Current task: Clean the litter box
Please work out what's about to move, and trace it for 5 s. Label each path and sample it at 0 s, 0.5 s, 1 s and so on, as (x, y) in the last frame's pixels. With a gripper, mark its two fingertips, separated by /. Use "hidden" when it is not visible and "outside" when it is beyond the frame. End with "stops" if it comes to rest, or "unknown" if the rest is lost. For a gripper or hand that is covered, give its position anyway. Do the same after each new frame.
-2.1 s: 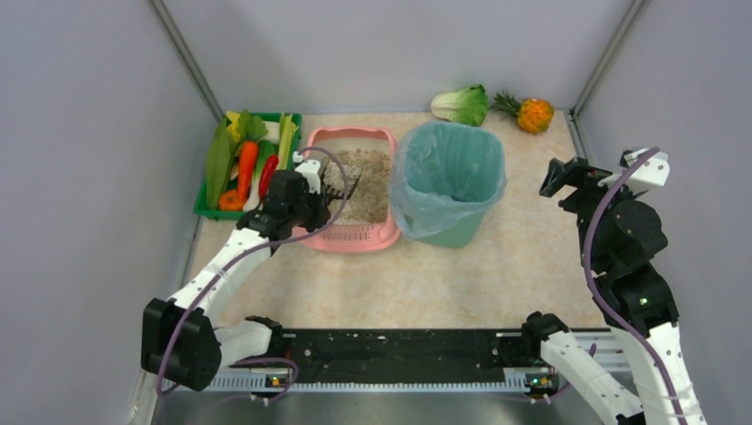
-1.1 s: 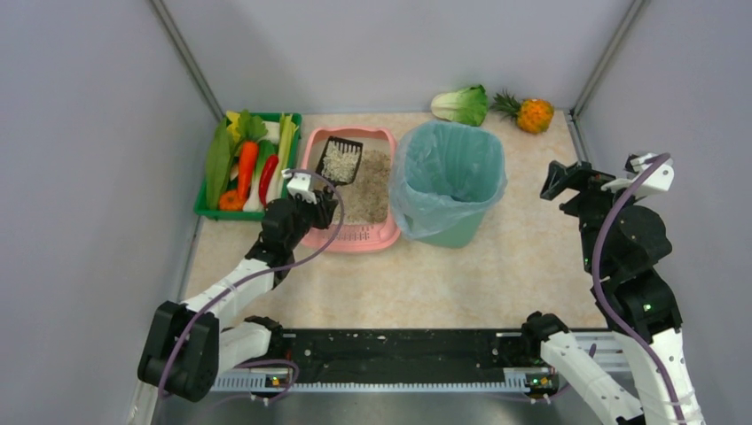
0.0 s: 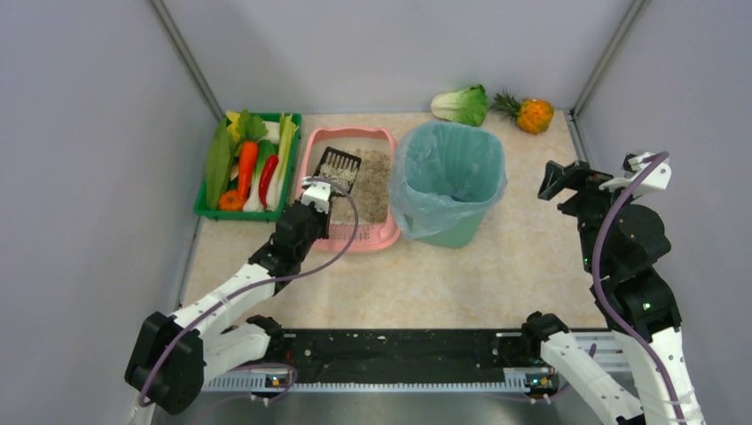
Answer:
black slotted litter scoop: (335, 176) (340, 169) (345, 172) (351, 175) (342, 171) (339, 169) (338, 172) (341, 177) stops
beige litter clump: (336, 175) (342, 170) (346, 175) (351, 179) (343, 176) (342, 173) (339, 174) (343, 178) stops
robot's left gripper: (321, 207)/(329, 209) (335, 201)/(342, 202) (339, 204)/(345, 204) (332, 206)/(340, 209) (322, 200)/(330, 203) (330, 200)/(338, 200) (333, 204)/(339, 204) (331, 199)/(338, 201) (328, 198)/(336, 200) (329, 204)/(337, 206) (326, 208)/(334, 209)

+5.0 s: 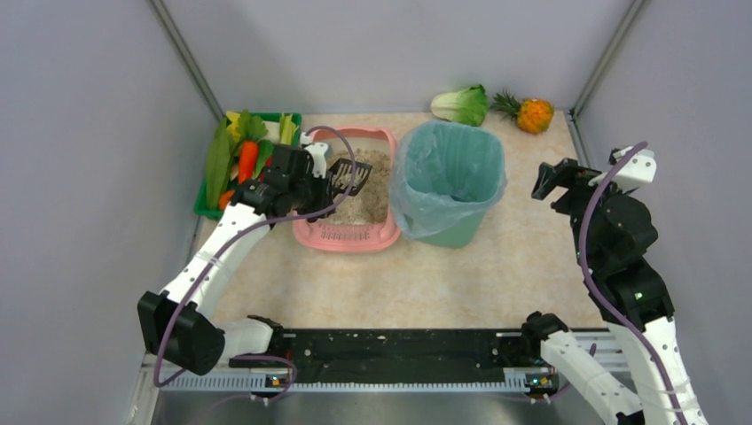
black slotted litter scoop: (343, 181) (344, 179) (344, 168) (344, 152) (356, 138) (398, 130) (433, 145) (448, 158) (450, 159) (447, 158) (443, 160)
beige litter clump: (343, 181) (342, 179) (341, 169) (345, 151) (364, 136) (410, 132) (439, 149) (454, 161) hidden hidden hidden
robot's left gripper: (326, 207)/(334, 208) (330, 206)/(337, 208) (324, 196)/(331, 200) (318, 182)/(326, 186) (327, 162)/(334, 166) (365, 154)/(372, 160) (397, 160)/(402, 169) (412, 157)/(412, 166) (416, 154)/(413, 162) (411, 143)/(409, 152) (397, 146)/(395, 154)
robot's right gripper: (543, 162)/(582, 172) (540, 160)/(578, 169) (546, 161)/(585, 171) (549, 162)/(588, 172) (551, 162)/(590, 173) (554, 164)/(593, 175) (562, 169)/(603, 182) (566, 170)/(608, 183) (573, 172)/(615, 186) stops

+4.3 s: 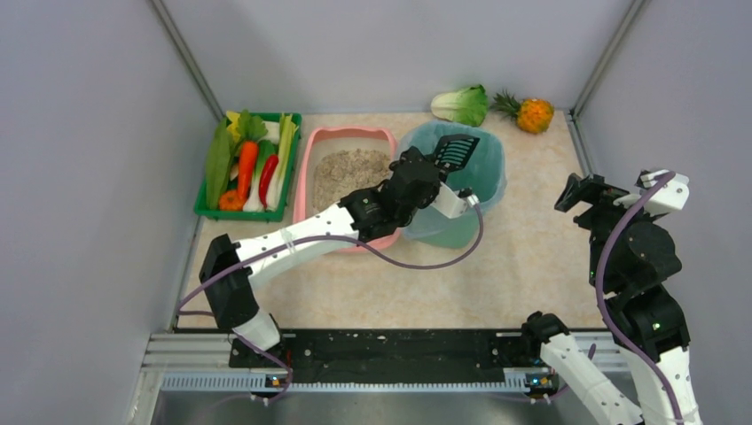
black slotted litter scoop: (449, 157) (445, 159) (441, 161) (437, 159) (432, 151) (427, 143) (421, 134) (416, 125) (374, 137) (349, 179) (347, 180)
robot's left gripper: (414, 149)/(412, 157) (401, 142)/(400, 150) (399, 150)/(397, 158) (399, 148)/(399, 157) (388, 148)/(392, 157) (396, 159)/(398, 168) (402, 138)/(403, 148) (378, 143)/(383, 152) (339, 174)/(346, 181) (319, 206)/(327, 212) (320, 206)/(328, 212)
robot's right gripper: (573, 172)/(616, 186) (573, 172)/(616, 186) (573, 172)/(616, 186) (573, 172)/(615, 186) (571, 173)/(614, 187) (568, 172)/(610, 185) (568, 172)/(610, 185) (560, 170)/(602, 182) (489, 156)/(520, 150) (391, 159)/(409, 148) (368, 164)/(384, 155)

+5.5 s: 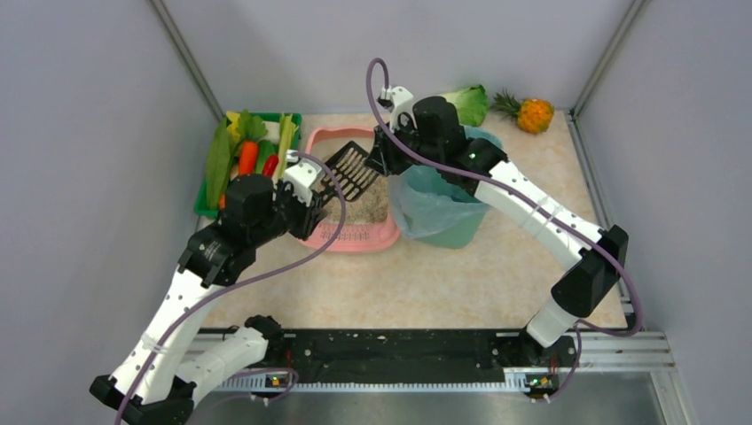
black slotted litter scoop: (345, 177) (343, 181) (345, 178) (348, 176) (348, 176) (349, 174) (349, 171) (329, 174) (328, 185) (330, 196) (333, 205)
robot's left gripper: (319, 205)/(327, 210) (316, 208)/(324, 214) (312, 199)/(330, 213) (306, 199)/(328, 213) (308, 191)/(328, 204) (318, 194)/(334, 207) (324, 195)/(331, 201) (306, 202)/(314, 205) (307, 210)/(315, 210) (313, 206)/(321, 206) (318, 205)/(326, 206)
robot's right gripper: (367, 162)/(372, 158) (365, 162)/(365, 162) (368, 160)/(368, 160) (374, 156)/(374, 156) (373, 158)/(373, 158) (372, 157)/(372, 157) (373, 155)/(374, 155) (384, 148)/(408, 141) (457, 131)/(494, 124) (478, 142)/(519, 135) (511, 141)/(557, 138)

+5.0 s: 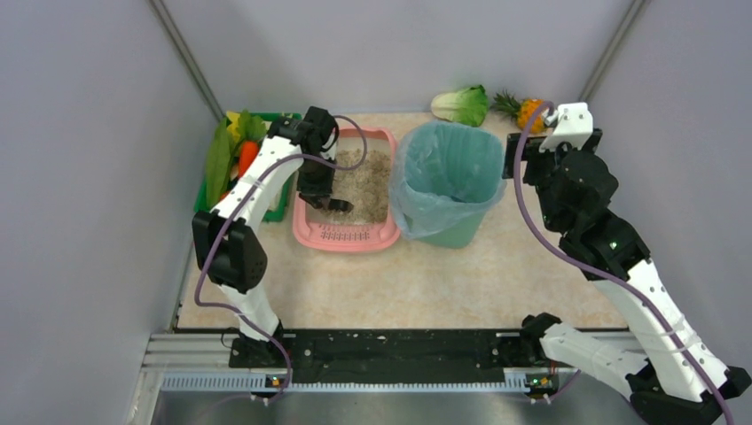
black slotted litter scoop: (334, 205) (335, 206) (337, 200) (338, 189) (337, 182) (337, 180) (339, 172) (340, 182) (341, 170) (334, 172) (337, 163)
robot's left gripper: (318, 206)/(326, 207) (319, 208)/(327, 209) (323, 206)/(331, 206) (326, 204)/(334, 204) (326, 200)/(333, 200) (328, 204)/(335, 204) (325, 187)/(332, 186) (326, 200)/(333, 200) (324, 195)/(331, 196) (322, 203)/(329, 204) (326, 191)/(333, 193)
robot's right gripper: (512, 142)/(559, 139) (531, 143)/(580, 143) (531, 145)/(580, 145) (535, 146)/(584, 147) (533, 148)/(581, 149) (532, 150)/(581, 150) (536, 150)/(585, 152) (538, 156)/(587, 159) stops

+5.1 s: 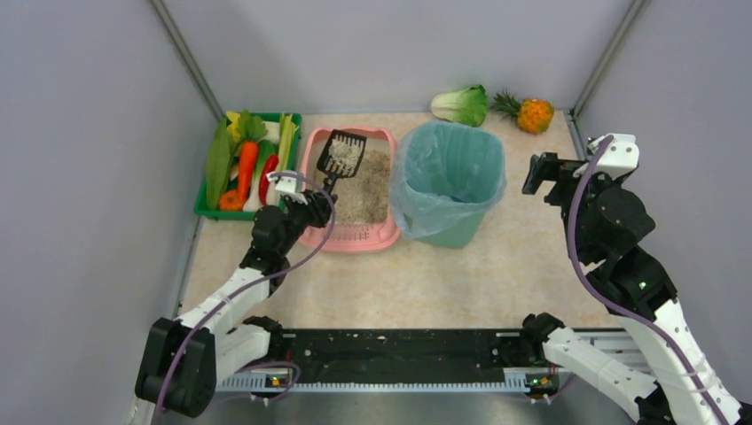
black slotted litter scoop: (338, 161) (340, 158) (340, 163) (339, 170) (337, 175) (339, 174) (341, 170) (347, 144) (370, 125) (407, 142) (423, 147)
beige litter clump: (342, 151) (343, 149) (338, 162) (334, 173) (334, 174) (335, 174) (337, 169) (347, 137) (373, 117) (413, 137) (431, 144)
robot's left gripper: (328, 192)/(335, 194) (336, 190)/(342, 192) (331, 195)/(337, 197) (320, 200)/(328, 202) (318, 204)/(326, 206) (318, 204)/(326, 206) (323, 199)/(331, 201) (325, 179)/(333, 182) (341, 149)/(349, 155) (375, 160)/(380, 168) (395, 158)/(399, 167)
robot's right gripper: (534, 154)/(581, 158) (523, 154)/(569, 156) (520, 154)/(566, 155) (520, 153)/(565, 155) (515, 151)/(561, 153) (516, 149)/(561, 151) (521, 150)/(567, 152) (525, 152)/(572, 155) (535, 153)/(582, 158) (540, 154)/(587, 160) (546, 161)/(594, 167)

